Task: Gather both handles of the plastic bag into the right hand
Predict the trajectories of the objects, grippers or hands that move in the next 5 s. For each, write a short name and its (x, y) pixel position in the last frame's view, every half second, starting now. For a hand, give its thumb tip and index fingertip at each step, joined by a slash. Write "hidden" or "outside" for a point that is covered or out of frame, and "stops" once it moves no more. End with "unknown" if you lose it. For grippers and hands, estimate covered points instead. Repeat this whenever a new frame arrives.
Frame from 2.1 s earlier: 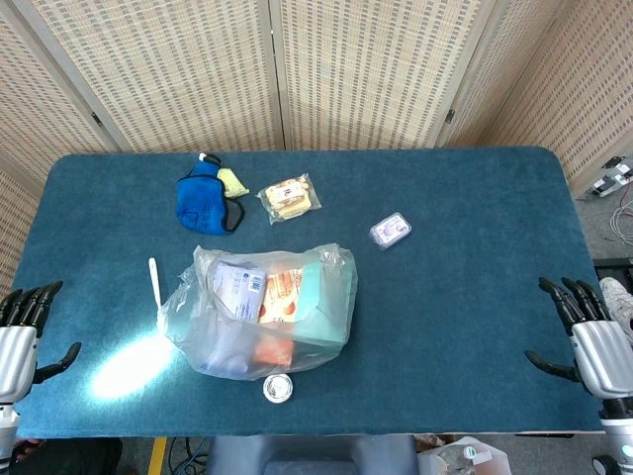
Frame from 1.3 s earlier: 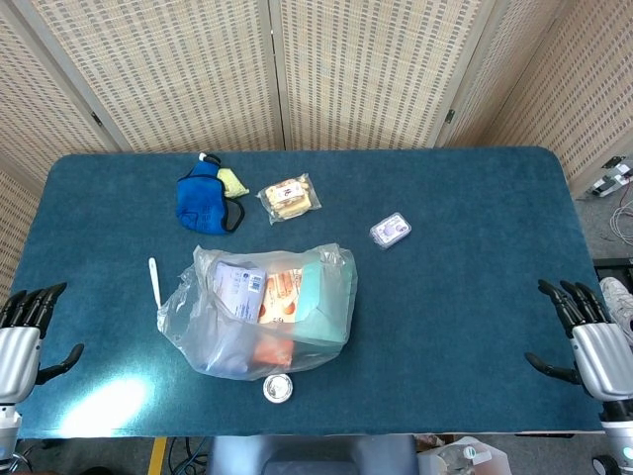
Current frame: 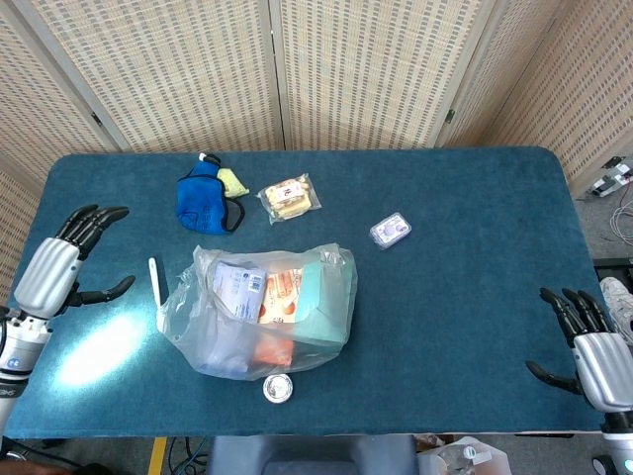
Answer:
left robot hand: (133, 277)/(129, 210) (185, 273)/(189, 201) (228, 280)/(235, 250) (228, 256)/(219, 247) (212, 252)/(207, 247) (209, 252)/(213, 233) (210, 252)/(216, 230) (209, 252)/(215, 229) (207, 251)/(212, 228) (202, 251)/(207, 227) (195, 250)/(200, 225)
right robot hand: (526, 362)/(541, 289) (527, 362)/(542, 289) (516, 361)/(526, 288) (473, 358)/(467, 285) (422, 362)/(404, 286) (384, 360)/(366, 277) (345, 353)/(326, 270) (312, 345)/(290, 272) (295, 340)/(273, 283) (286, 346)/(265, 311) (296, 339)/(288, 325)

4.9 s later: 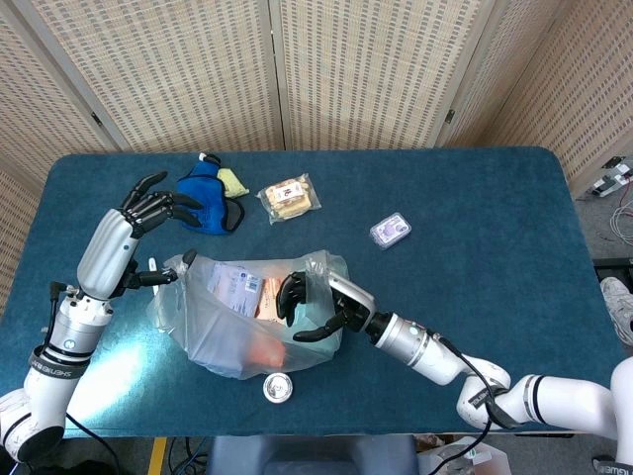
translucent plastic bag of groceries: (252, 314) (246, 315) (245, 317) (246, 318) (255, 321) (267, 322) (273, 323) (272, 325) (269, 324) (266, 319) (263, 315)
left robot hand: (195, 250)/(200, 226) (201, 249)/(208, 219) (216, 248)/(227, 204) (225, 247)/(235, 193) (262, 261)/(279, 200) (299, 270)/(321, 197) (317, 271)/(340, 198) (302, 273)/(325, 199) (276, 281)/(297, 204) (228, 258)/(245, 171) (185, 235)/(183, 151)
right robot hand: (294, 337)/(289, 325) (293, 353)/(272, 319) (275, 376)/(232, 300) (274, 382)/(226, 287) (272, 382)/(229, 288) (272, 382)/(229, 289) (271, 378)/(228, 294) (267, 368)/(245, 327) (262, 357)/(263, 335) (263, 345)/(275, 329) (260, 321)/(272, 317)

